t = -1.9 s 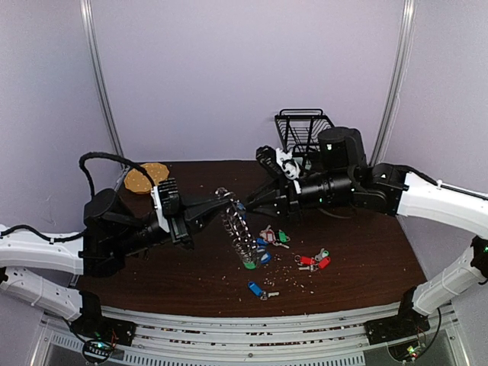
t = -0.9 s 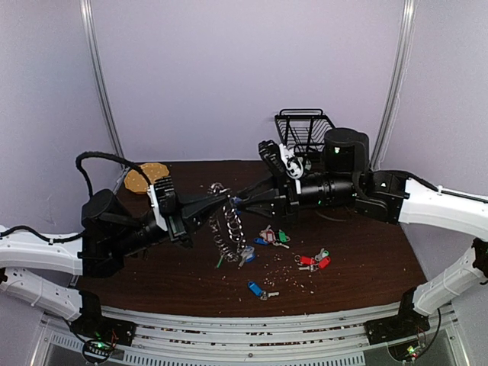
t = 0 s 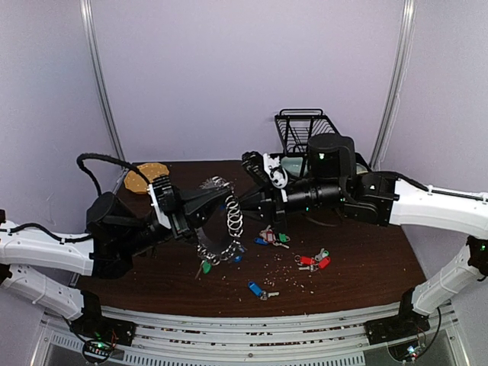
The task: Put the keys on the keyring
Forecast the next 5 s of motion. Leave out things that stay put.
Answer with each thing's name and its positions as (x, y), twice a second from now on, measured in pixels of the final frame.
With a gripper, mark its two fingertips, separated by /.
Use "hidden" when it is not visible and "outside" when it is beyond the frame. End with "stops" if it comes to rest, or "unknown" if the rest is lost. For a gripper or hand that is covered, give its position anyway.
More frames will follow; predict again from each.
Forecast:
metal keyring disc with small rings: (219, 220) (239, 214) (234, 217) (228, 220) (229, 220) (230, 220) (232, 220) (230, 229) (237, 232) (240, 234) (233, 237)
key with blue tag: (224, 206) (241, 194) (240, 199) (238, 205) (239, 208) (240, 210) (241, 213) (243, 219) (249, 221) (247, 225) (240, 223)
key with green tag: (204, 268) (275, 245) (250, 253) (224, 261) (225, 263) (231, 264) (236, 265) (223, 270) (249, 257) (252, 261) (230, 273)
key with blue tag: (238, 255) (264, 251) (258, 251) (252, 252) (250, 254) (250, 257) (249, 260) (239, 265) (236, 265) (249, 267) (251, 266)
left gripper: (230, 189)/(230, 193) (228, 189)/(228, 193) (227, 190)/(227, 194) (227, 191)/(227, 195) (227, 193)/(227, 197) (227, 194)/(227, 198) (228, 196)/(228, 200) (224, 194)/(228, 205) (231, 201)/(233, 209) (235, 205)/(235, 212) (232, 209)/(232, 213)
right gripper: (237, 201)/(239, 210) (255, 179)/(251, 197) (246, 178)/(244, 193) (237, 176)/(237, 190) (234, 181)/(234, 191) (231, 186)/(232, 194) (229, 191)/(230, 196) (234, 196)/(235, 201) (238, 202)/(239, 207) (237, 202)/(239, 208) (235, 201)/(237, 213)

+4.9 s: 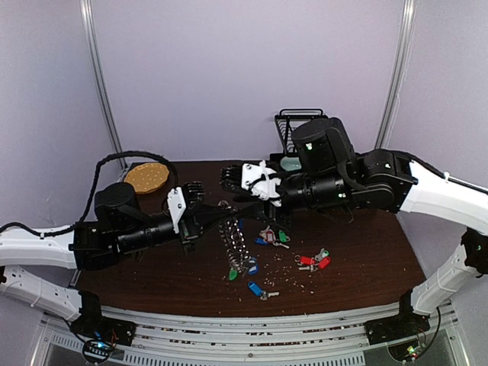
metal keyring disc with small rings: (234, 237) (230, 235) (227, 242) (229, 242) (226, 231) (229, 235) (227, 234) (228, 232) (240, 240) (247, 248) (246, 240)
key with blue tag: (239, 223) (241, 223) (237, 226) (235, 219) (233, 214) (233, 220) (232, 216) (234, 216) (244, 225) (248, 229) (248, 228)
key with green tag: (233, 274) (219, 272) (226, 280) (219, 286) (212, 264) (240, 273) (229, 272) (224, 272) (240, 278) (251, 288) (254, 274)
key with blue tag: (252, 266) (246, 267) (244, 275) (252, 266) (243, 265) (244, 270) (245, 268) (246, 265) (255, 272) (261, 283) (260, 271)
left gripper: (233, 209)/(233, 213) (232, 210)/(232, 213) (231, 216)/(231, 220) (230, 211)/(230, 214) (227, 205)/(227, 208) (227, 206)/(227, 210) (227, 205)/(227, 209) (229, 207)/(229, 210) (238, 217)/(238, 221) stops
right gripper: (234, 199)/(236, 213) (236, 208)/(237, 216) (232, 213)/(233, 218) (234, 203)/(238, 213) (250, 191)/(251, 206) (230, 201)/(231, 212) (227, 201)/(229, 209) (229, 203)/(230, 207) (240, 213)/(242, 218) (253, 212)/(252, 221) (249, 204)/(248, 217)

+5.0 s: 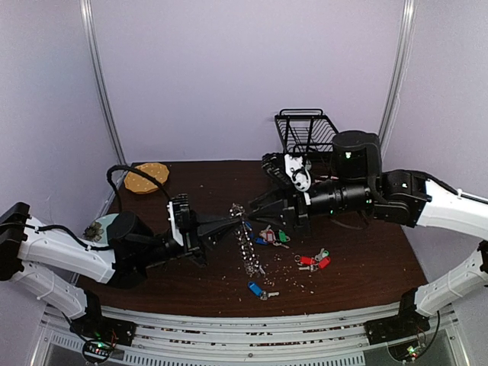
metal keyring disc with small rings: (246, 239) (245, 242) (245, 242) (245, 242) (246, 242) (250, 250) (249, 258) (244, 254) (249, 258) (235, 254) (234, 242)
key with blue tag: (248, 228) (250, 226) (251, 228) (252, 229) (252, 231) (256, 236) (255, 239) (257, 241) (256, 240) (246, 239) (243, 233)
key with green tag: (255, 273) (243, 281) (244, 281) (246, 280) (247, 280) (250, 281) (242, 294) (231, 282) (247, 299) (232, 291) (224, 282)
key with blue tag: (260, 270) (255, 275) (254, 275) (252, 274) (250, 274) (263, 277) (263, 289) (252, 289) (265, 290) (250, 285) (244, 276)
left gripper: (242, 217)/(242, 221) (243, 219)/(243, 223) (244, 221)/(244, 224) (246, 222)/(246, 226) (247, 224)/(247, 228) (248, 226)/(248, 230) (247, 234)/(247, 238) (245, 234)/(245, 237) (244, 234)/(244, 238) (243, 233)/(243, 236) (232, 219)/(232, 223)
right gripper: (249, 204)/(248, 217) (243, 214)/(244, 219) (245, 216)/(246, 221) (247, 218)/(247, 222) (249, 220)/(249, 224) (249, 223)/(250, 227) (256, 229)/(256, 239) (251, 234)/(254, 252) (249, 234)/(255, 251) (246, 234)/(248, 240) (246, 232)/(245, 243)

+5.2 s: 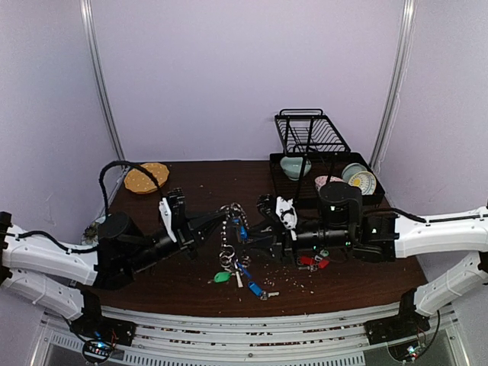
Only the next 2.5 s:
metal keyring disc with small rings: (235, 236) (207, 233) (195, 237) stops
key with blue tag: (242, 230) (212, 254) (196, 247) stops
key with green tag: (220, 278) (214, 232) (182, 217) stops
key with blue tag: (241, 272) (225, 240) stops
left gripper: (226, 212)/(226, 216) (208, 228)/(205, 236) (218, 236)/(209, 254) (187, 228)/(181, 245) (155, 220)/(153, 235) (128, 213)/(129, 227)
right gripper: (246, 231)/(243, 246) (288, 216)/(288, 231) (312, 219)/(324, 239) (336, 220)/(346, 237) (360, 222)/(368, 235) (380, 223)/(386, 233)

